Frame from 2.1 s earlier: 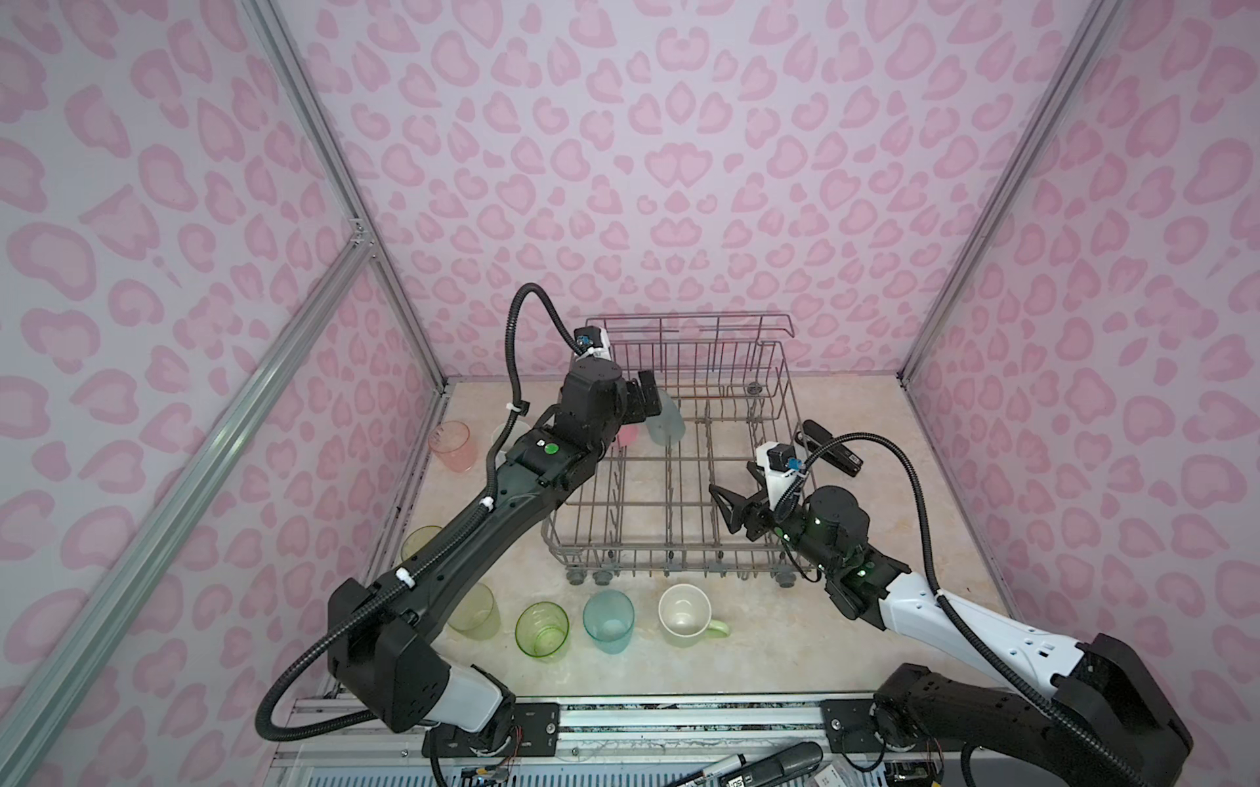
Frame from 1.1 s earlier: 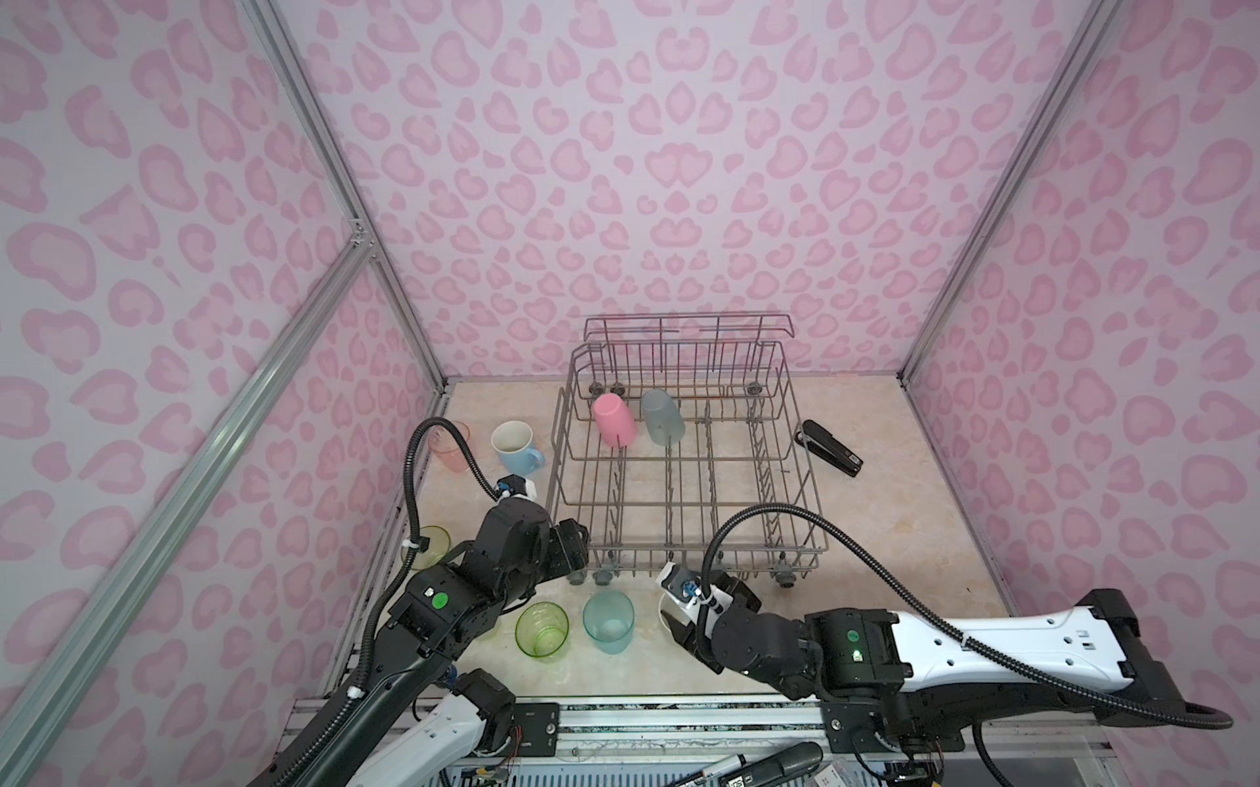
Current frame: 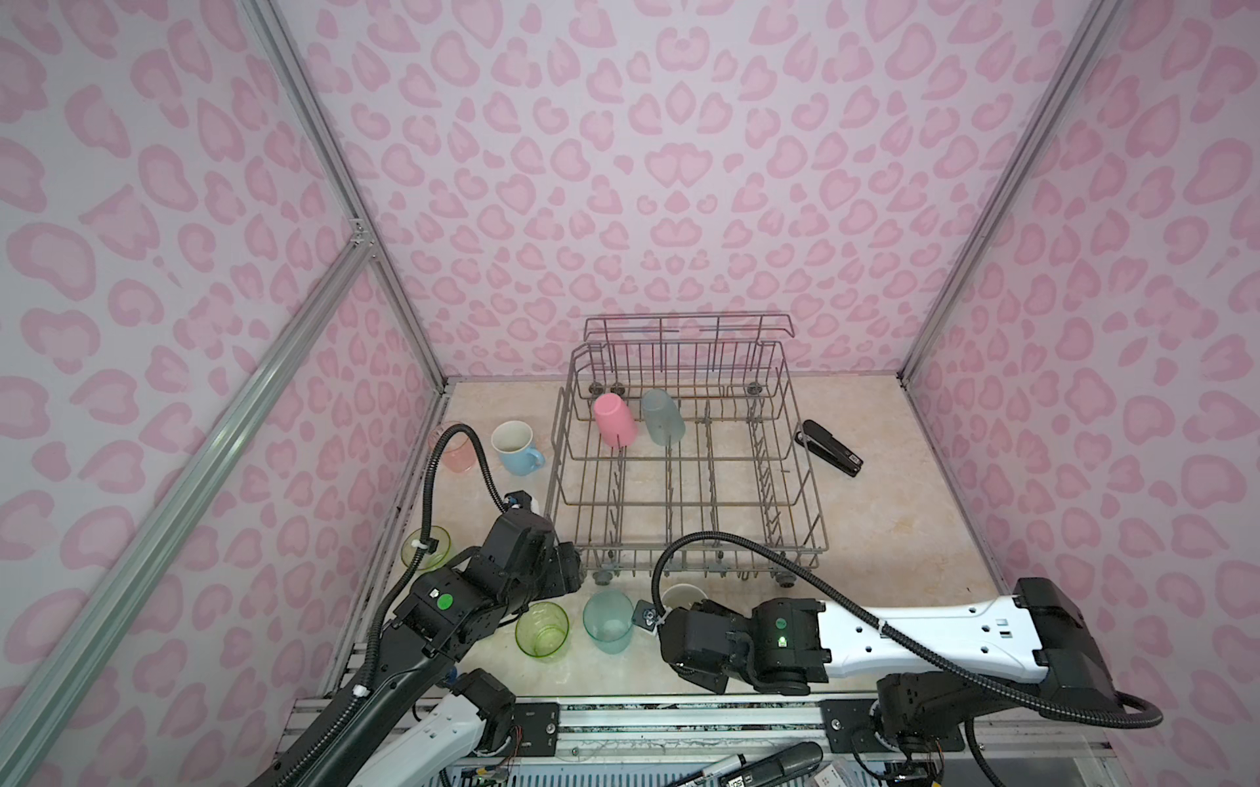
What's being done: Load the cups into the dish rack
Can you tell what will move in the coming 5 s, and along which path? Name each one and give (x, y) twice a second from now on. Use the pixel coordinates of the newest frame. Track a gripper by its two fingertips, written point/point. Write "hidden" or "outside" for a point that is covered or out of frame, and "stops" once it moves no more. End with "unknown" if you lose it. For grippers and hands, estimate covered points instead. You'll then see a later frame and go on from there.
light green mug: (687, 614) (687, 614) hidden hidden hidden hidden hidden hidden (732, 424) (729, 386) (723, 376)
robot's left gripper: (533, 566)/(578, 557) (538, 564)/(583, 557) (538, 563)/(584, 557) (538, 562)/(585, 555) (537, 561)/(585, 555) (537, 561)/(584, 555) (539, 552)/(586, 545) (562, 532)/(607, 526) (616, 471)/(654, 457) (657, 440)/(675, 413) (692, 413)/(699, 389)
robot's right gripper: (678, 654)/(689, 622) (676, 657)/(684, 628) (672, 649)/(677, 628) (672, 646)/(675, 633) (676, 643)/(677, 639) (676, 641)/(677, 637) (677, 634)/(678, 630) (708, 546)/(710, 543) (730, 422)/(732, 421) (723, 371)/(724, 372) (732, 360)/(732, 362)

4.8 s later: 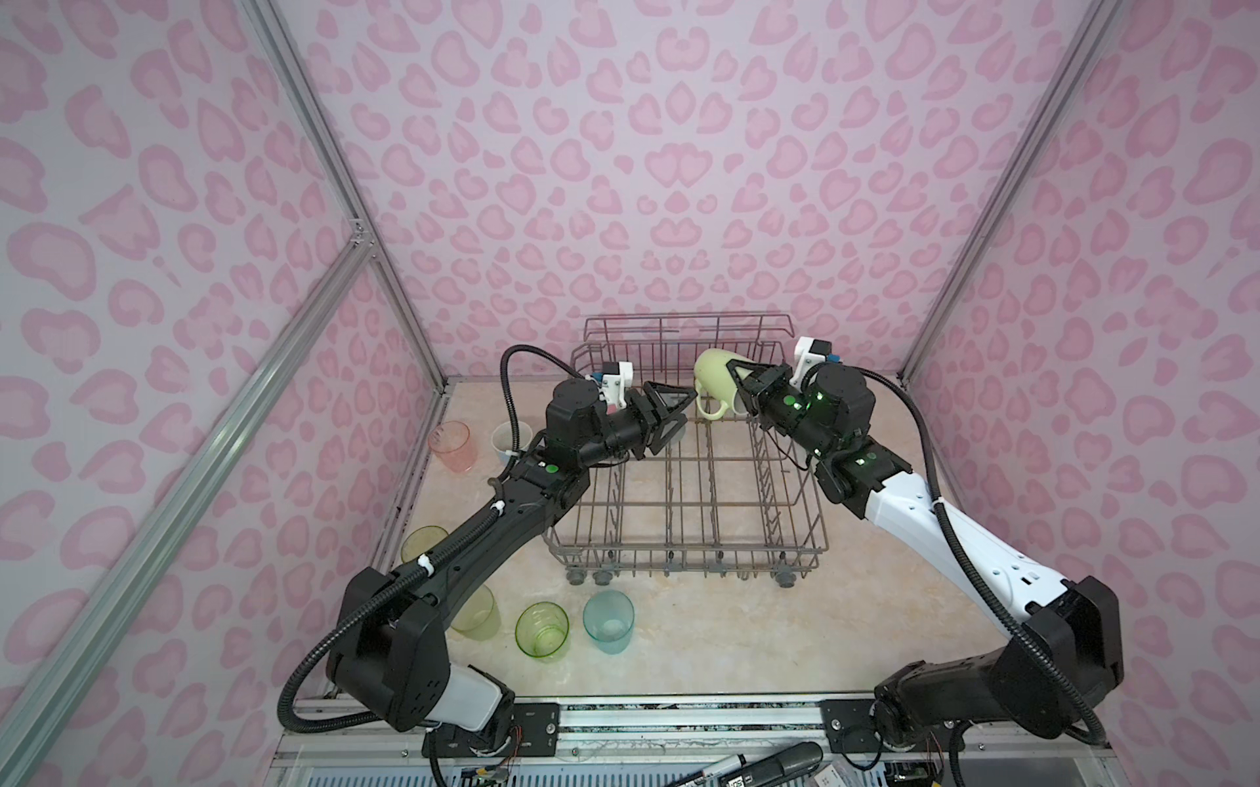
robot's left gripper: (686, 417)/(696, 393) (698, 408)/(702, 387) (703, 412)/(708, 393) (711, 402)/(715, 388) (718, 397)/(719, 390) (715, 396)/(716, 391) (714, 389)/(717, 385) stops

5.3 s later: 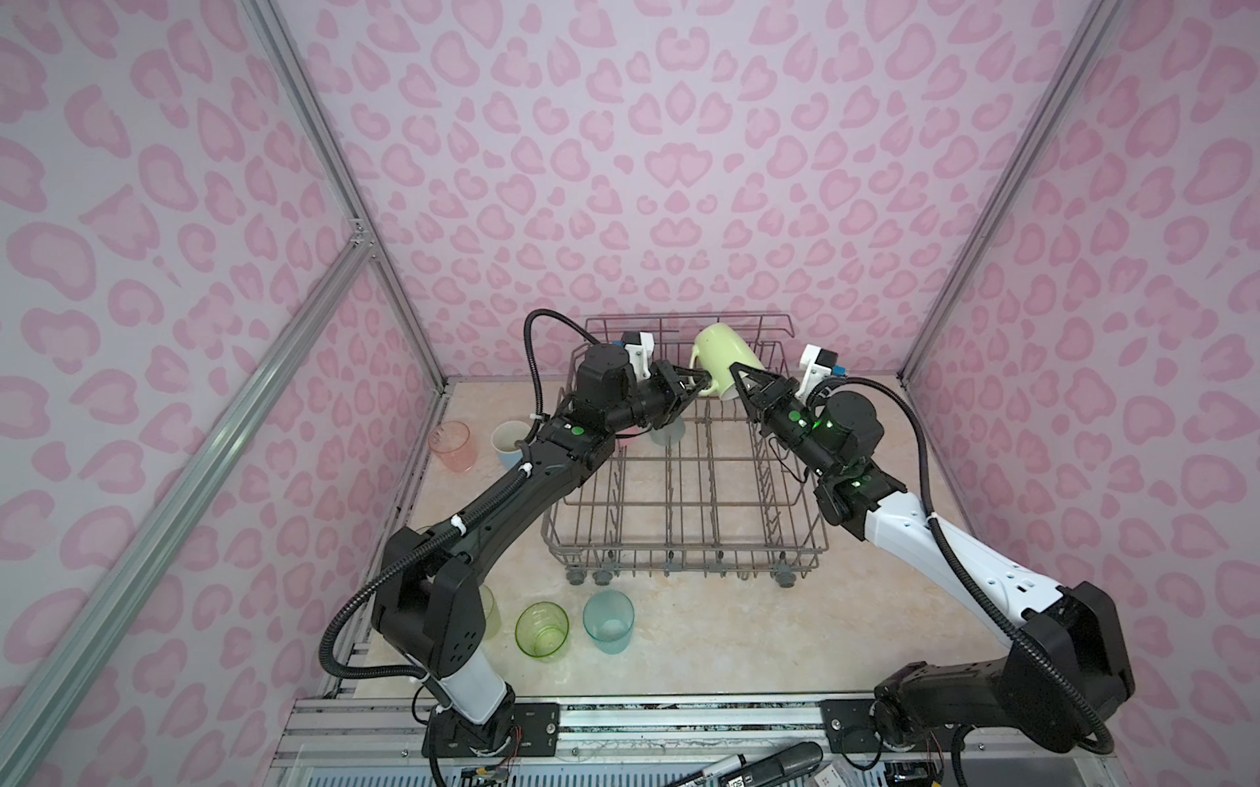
light green mug: (724, 360) (720, 366) (715, 368) (711, 373) (709, 378) (711, 380) (709, 385) (703, 393) stops
robot's left gripper: (708, 382)/(712, 377) (703, 385)/(707, 381) (701, 380)/(706, 377) (706, 387)/(712, 386) (702, 387)/(709, 387) (706, 391)/(713, 391) (702, 399)/(709, 400) (699, 409)/(706, 409) (702, 413)/(708, 413) stops
robot's right gripper: (733, 366)/(733, 368) (740, 373)/(740, 387) (747, 395)/(748, 409) (797, 425)/(805, 437) (824, 444)/(836, 456) (824, 448)/(837, 458) (834, 450)/(846, 460) (836, 453)/(848, 463) stops

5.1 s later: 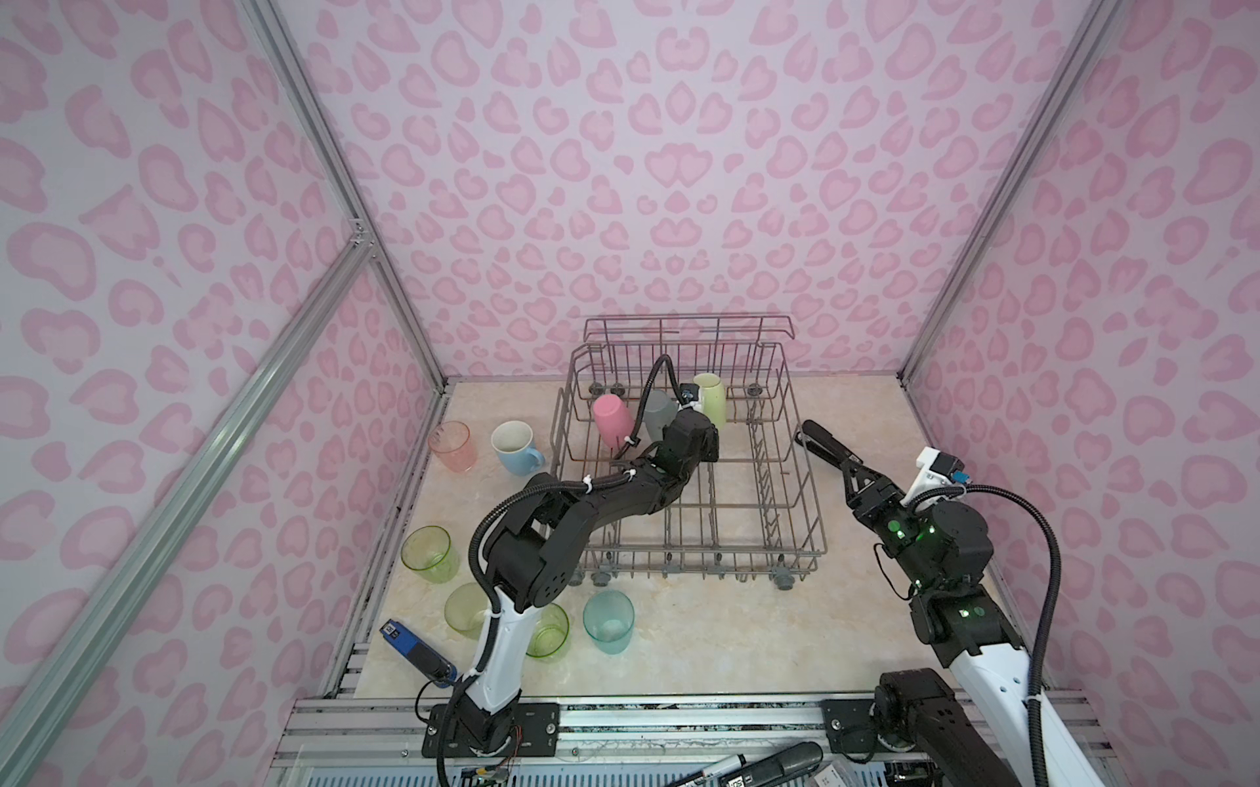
robot's left gripper: (703, 423)/(710, 424) (706, 424)/(713, 425) (709, 420)/(715, 422) (713, 423)/(720, 425) (709, 431)/(717, 433) (704, 435)/(717, 438) (693, 431)/(726, 438) (693, 393)/(735, 401) (664, 391)/(705, 394) (597, 450)/(637, 450) (551, 515)/(592, 513)
robot's right gripper: (845, 461)/(857, 472) (851, 465)/(862, 476) (855, 469)/(867, 479) (856, 469)/(869, 480) (853, 470)/(866, 482) (852, 471)/(865, 483) (853, 469)/(866, 481) (841, 463)/(862, 478) (806, 458)/(830, 468) (714, 498)/(742, 485) (639, 603)/(659, 568)

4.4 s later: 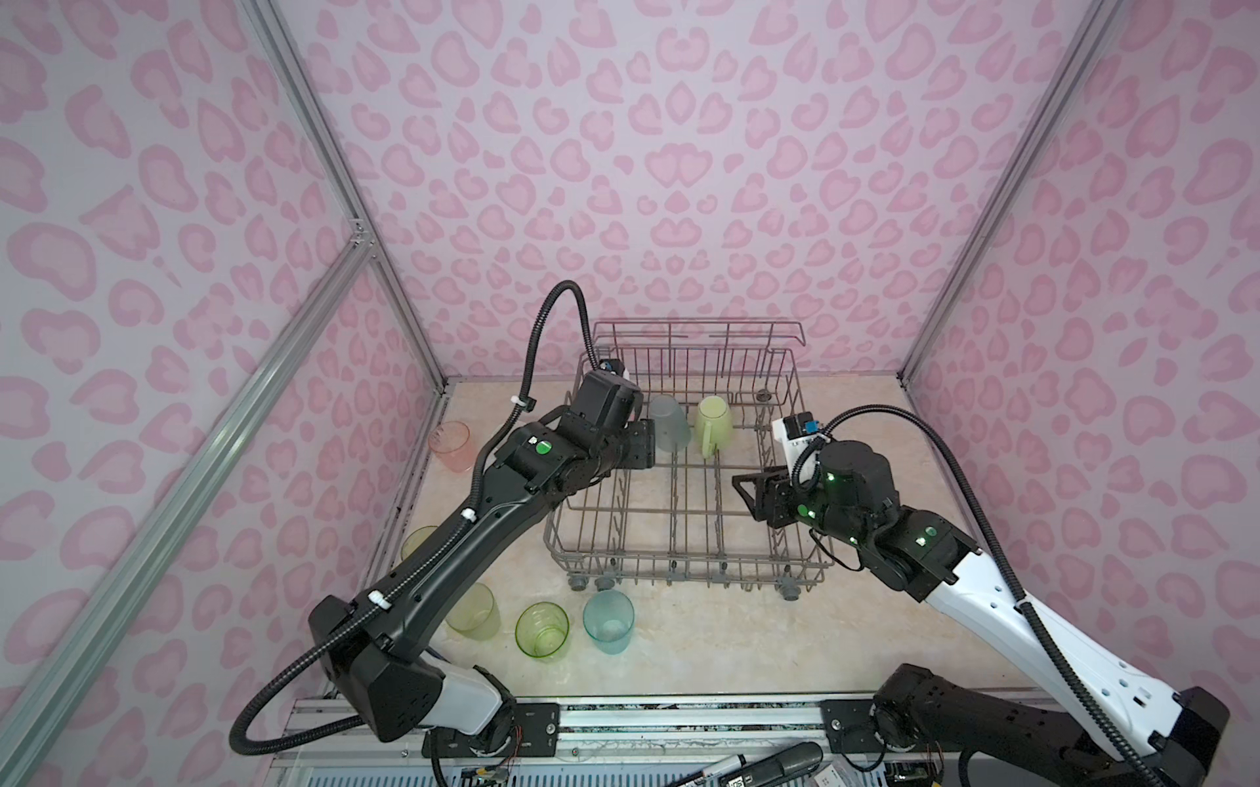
robot's left gripper: (613, 435)/(652, 436) (556, 507)/(598, 506) (537, 535)/(579, 530) (537, 532)/(577, 523) (536, 524)/(574, 515) (539, 524)/(576, 515) (539, 525)/(576, 516) (538, 526)/(576, 517) (537, 525)/(575, 516) (540, 509)/(579, 499) (556, 496)/(592, 479)
robot's right gripper: (732, 481)/(761, 473) (653, 581)/(675, 549) (607, 656)/(618, 617) (604, 663)/(610, 625) (605, 662)/(610, 627) (605, 657)/(608, 630) (604, 648)/(606, 632) (604, 642)/(604, 639) (607, 642)/(607, 640) (639, 629)/(639, 627) (693, 536)/(694, 535)

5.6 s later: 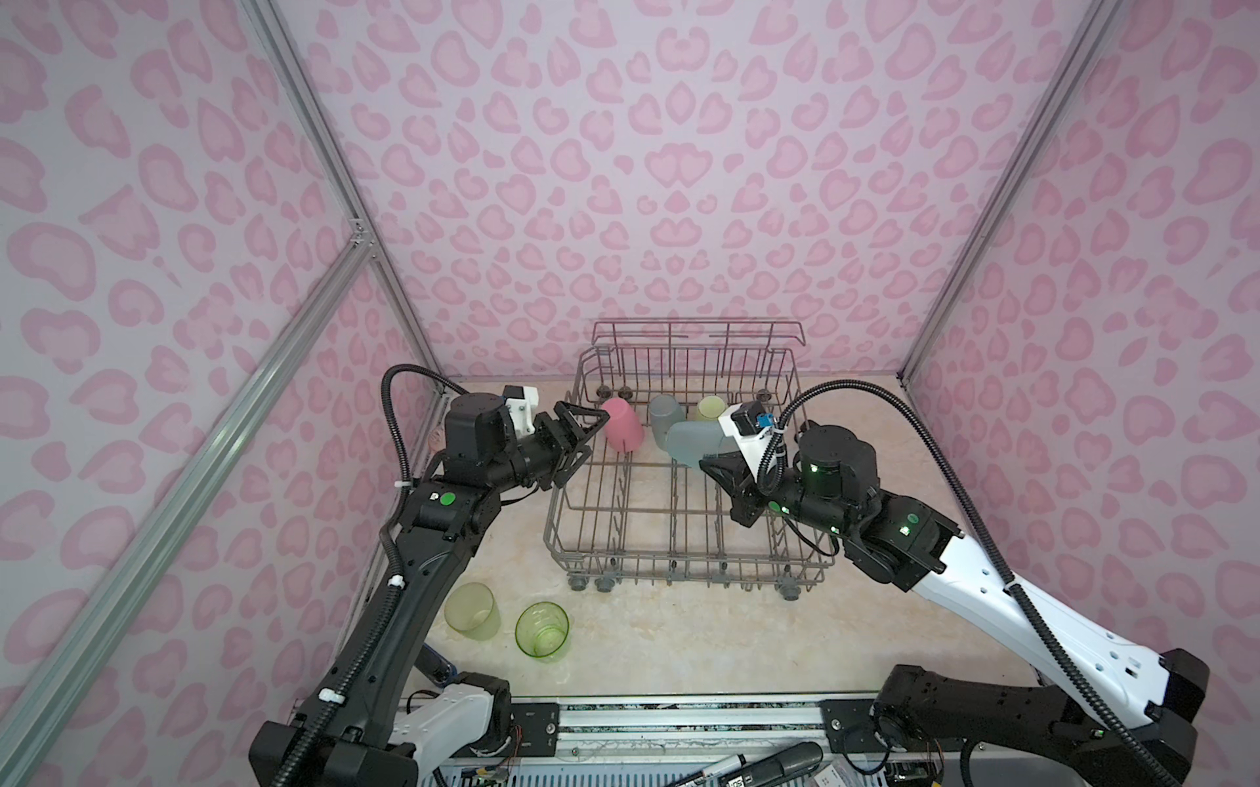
translucent teal cup: (699, 445) (705, 436) (710, 428) (709, 425) (705, 427) (705, 423) (676, 412) (634, 422) (611, 431) (612, 431) hidden
robot's left gripper: (592, 448)/(609, 416) (644, 436)/(648, 395) (674, 445)/(676, 399) (689, 446)/(692, 402) (700, 438)/(702, 402) (701, 430)/(703, 398) (664, 409)/(674, 382) (600, 405)/(630, 390) (581, 413)/(616, 405) (591, 415)/(625, 407) (593, 437)/(626, 430)
robot's right gripper: (702, 462)/(703, 461) (706, 445)/(707, 445) (712, 448)/(713, 448) (703, 442)/(705, 441) (699, 445)/(700, 444) (695, 450)/(708, 440) (710, 453)/(736, 442) (720, 462)/(751, 450) (734, 464)/(766, 451) (743, 471)/(775, 456) (741, 472)/(772, 457)

